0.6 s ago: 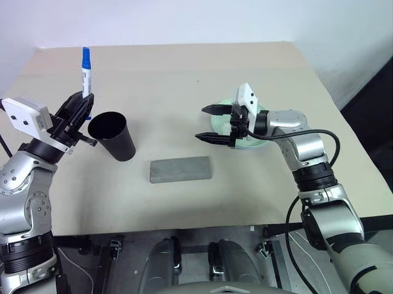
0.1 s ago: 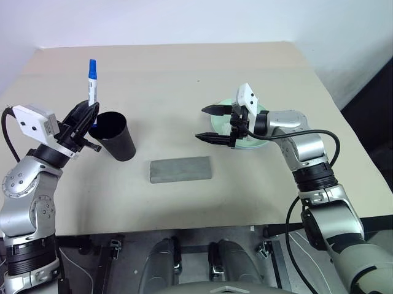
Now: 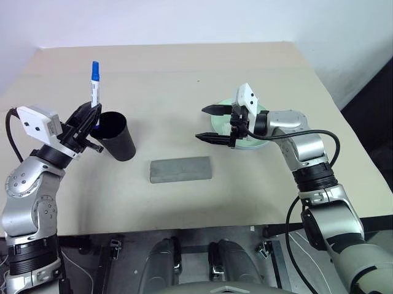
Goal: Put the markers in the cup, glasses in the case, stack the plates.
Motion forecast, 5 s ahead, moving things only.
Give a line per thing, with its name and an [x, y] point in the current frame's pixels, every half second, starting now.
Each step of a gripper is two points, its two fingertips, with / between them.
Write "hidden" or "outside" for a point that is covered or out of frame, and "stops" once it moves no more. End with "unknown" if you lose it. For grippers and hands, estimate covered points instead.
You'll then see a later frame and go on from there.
white marker with blue cap: [95, 95] [98, 99] [102, 103] [103, 104] [107, 110] [111, 115] stops
left gripper: [91, 102]/[101, 104] [95, 105]/[104, 108] [98, 109]/[107, 111] [99, 110]/[108, 112] [95, 108]/[114, 115] [89, 104]/[118, 116] [85, 102]/[115, 114] [76, 99]/[107, 113] [73, 100]/[104, 116] [78, 98]/[106, 117] [84, 104]/[109, 125]
right gripper: [201, 110]/[195, 135] [201, 110]/[195, 136] [201, 110]/[195, 136] [202, 110]/[196, 137] [202, 111]/[196, 138] [202, 111]/[196, 138] [203, 112]/[196, 138] [203, 115]/[196, 140] [203, 119]/[196, 142] stops

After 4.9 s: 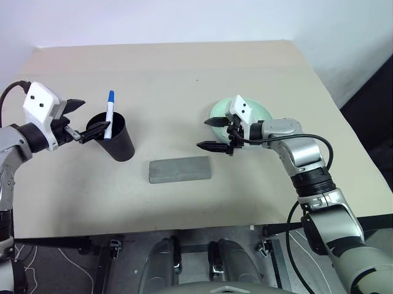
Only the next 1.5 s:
white marker with blue cap: [109, 115] [109, 121] [109, 127] [109, 132]
left gripper: [85, 102]/[110, 123] [81, 116]/[105, 136] [76, 130]/[100, 150] [76, 145]/[98, 164]

